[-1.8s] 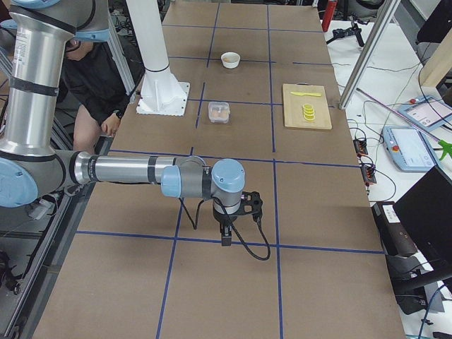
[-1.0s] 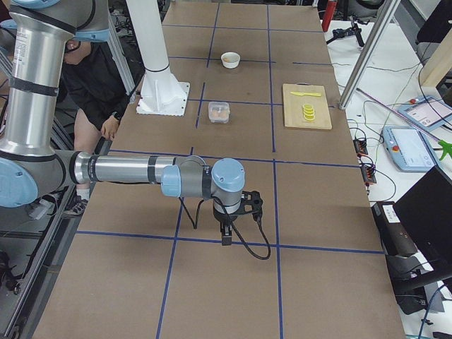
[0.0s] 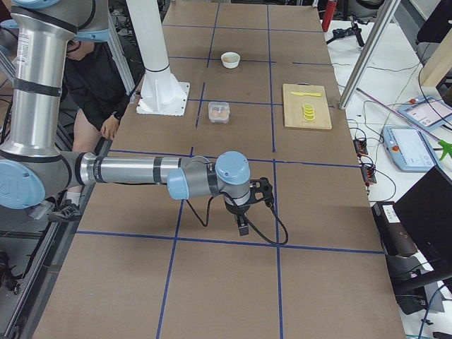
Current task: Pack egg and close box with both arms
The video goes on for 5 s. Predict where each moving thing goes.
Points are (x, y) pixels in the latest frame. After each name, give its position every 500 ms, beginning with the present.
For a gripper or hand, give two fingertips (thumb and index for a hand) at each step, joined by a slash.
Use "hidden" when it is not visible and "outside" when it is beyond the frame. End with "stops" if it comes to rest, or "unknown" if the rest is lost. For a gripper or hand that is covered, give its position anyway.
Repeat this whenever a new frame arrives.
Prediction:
hand on the right: (102, 133)/(106, 138) (102, 133)/(106, 138) (102, 132)/(106, 138) (99, 128)/(102, 135) (97, 123)/(99, 132) (94, 117)/(95, 126) (82, 85)/(84, 93) (75, 65)/(77, 72) (85, 94)/(87, 100) (95, 123)/(98, 129) (98, 131)/(100, 137)
robot's left gripper: outside outside (257, 19)/(247, 21) (245, 33)/(235, 35) (235, 49)/(226, 51) (230, 55)/(223, 56) (228, 57)/(221, 59) (228, 59)/(221, 60) stops

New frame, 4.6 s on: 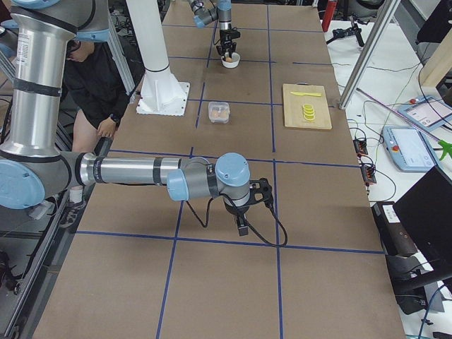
brown egg: (229, 59) (237, 57) (244, 54) (252, 52) (251, 59) (240, 78) (227, 97) (223, 102) (219, 106) stops
robot's left gripper: (228, 61)/(223, 63) (229, 61)/(224, 63) (242, 56)/(236, 58) (254, 53)/(247, 55) (250, 67)/(242, 69) (236, 89)/(228, 91) (228, 100)/(220, 102) (224, 102)/(215, 104) (224, 102)/(213, 104) (223, 101)/(213, 103) (230, 96)/(216, 98)

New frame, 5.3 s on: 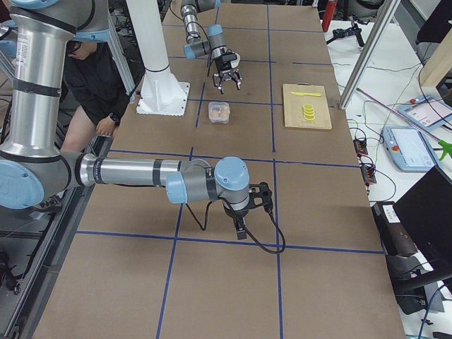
hand on the right: (97, 130)/(99, 136) (97, 130)/(99, 136) (97, 129)/(99, 135) (99, 128)/(100, 133) (100, 127)/(102, 132) (96, 122)/(98, 132) (90, 117)/(95, 132) (89, 126)/(94, 137) (88, 133)/(94, 141) stops
hand on the left: outside outside (105, 106)/(104, 114) (92, 108)/(91, 117) (80, 111)/(77, 119) outside outside outside (75, 120)/(73, 128) (75, 120)/(73, 128) outside
robot's left gripper: (242, 86)/(228, 91) (266, 52)/(254, 60) (274, 19)/(267, 28) outside/(266, 5) outside outside outside stops
robot's right gripper: (237, 209)/(241, 233) (236, 210)/(241, 234) (236, 209)/(241, 234) (237, 208)/(242, 232) (240, 199)/(246, 222) (238, 174)/(243, 196) (236, 156)/(239, 173) (229, 138)/(228, 141) (223, 109)/(223, 109) (223, 98)/(223, 98) (231, 113)/(231, 116)

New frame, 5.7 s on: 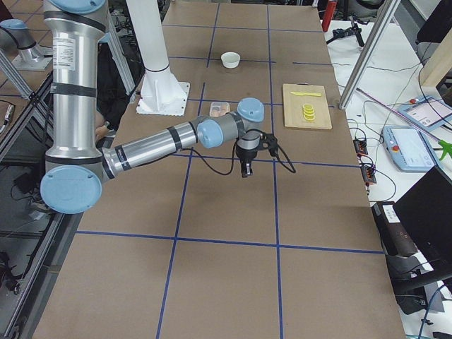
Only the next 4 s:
hand on the right: (96, 130)/(96, 139) (97, 134)/(98, 142) (97, 138)/(99, 144) (97, 142)/(101, 147) (95, 139)/(97, 145) (93, 137)/(93, 142) (90, 134)/(89, 140) stops
robot's right gripper: (243, 175)/(244, 180) (242, 210)/(245, 222) (232, 218)/(234, 242) (228, 226)/(227, 251) stops

